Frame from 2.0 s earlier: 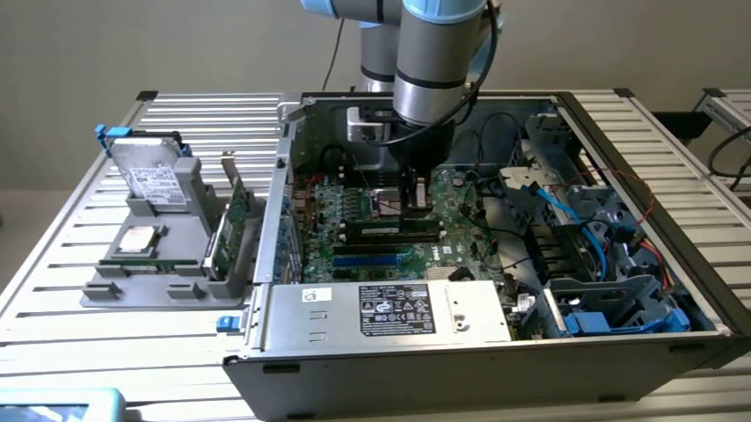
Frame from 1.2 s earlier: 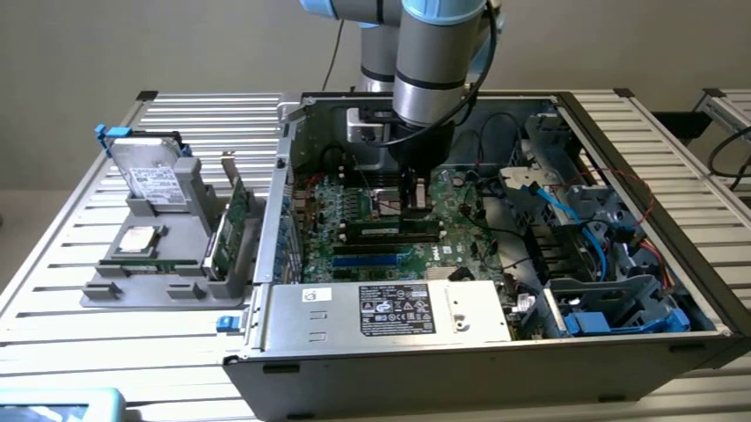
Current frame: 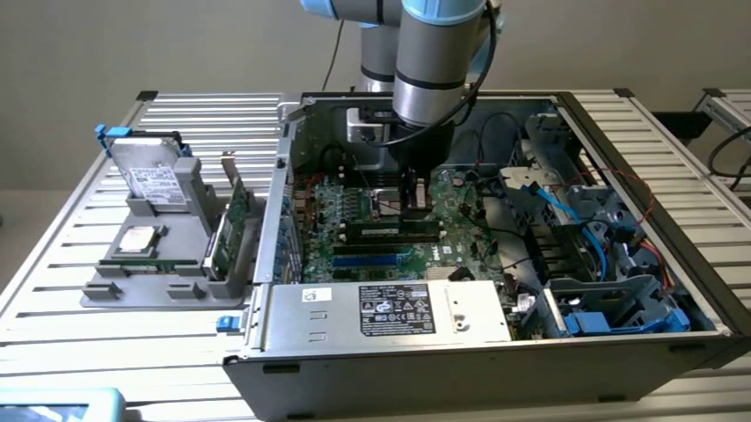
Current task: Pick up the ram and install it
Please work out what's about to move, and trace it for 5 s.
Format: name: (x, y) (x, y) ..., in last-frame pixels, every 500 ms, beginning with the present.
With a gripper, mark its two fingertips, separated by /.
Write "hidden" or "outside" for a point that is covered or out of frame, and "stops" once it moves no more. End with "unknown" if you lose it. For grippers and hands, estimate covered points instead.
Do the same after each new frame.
gripper: (405, 227)/(405, 229) (405, 225)/(406, 230) (406, 222)/(407, 227) (407, 219)/(408, 224) (411, 217)/(412, 223) (411, 217)/(412, 222) (411, 217)/(412, 222) (411, 218)/(412, 222) (412, 219)/(412, 220) (419, 219)/(419, 220) (419, 222)/(419, 222)

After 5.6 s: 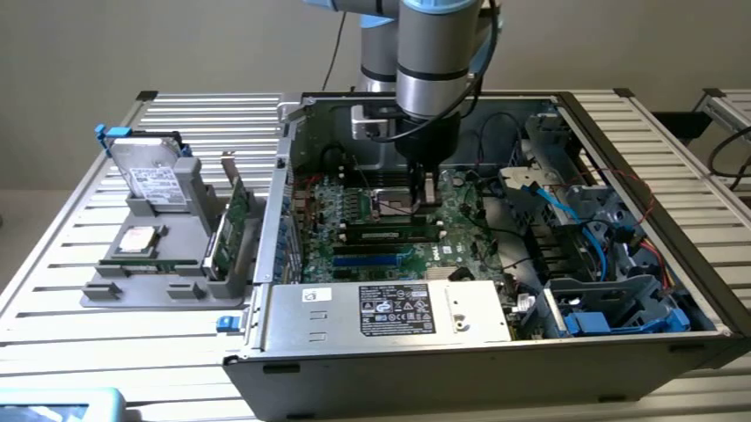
gripper: (417, 225)/(417, 225) (417, 225)/(417, 226) (416, 226)/(416, 226) (416, 227)/(416, 227) (416, 228)/(416, 228) (415, 227)/(415, 228) (409, 223)/(409, 223) (396, 223)/(396, 223) (388, 224)/(388, 224) (385, 226)/(385, 227) (383, 228)/(383, 228)

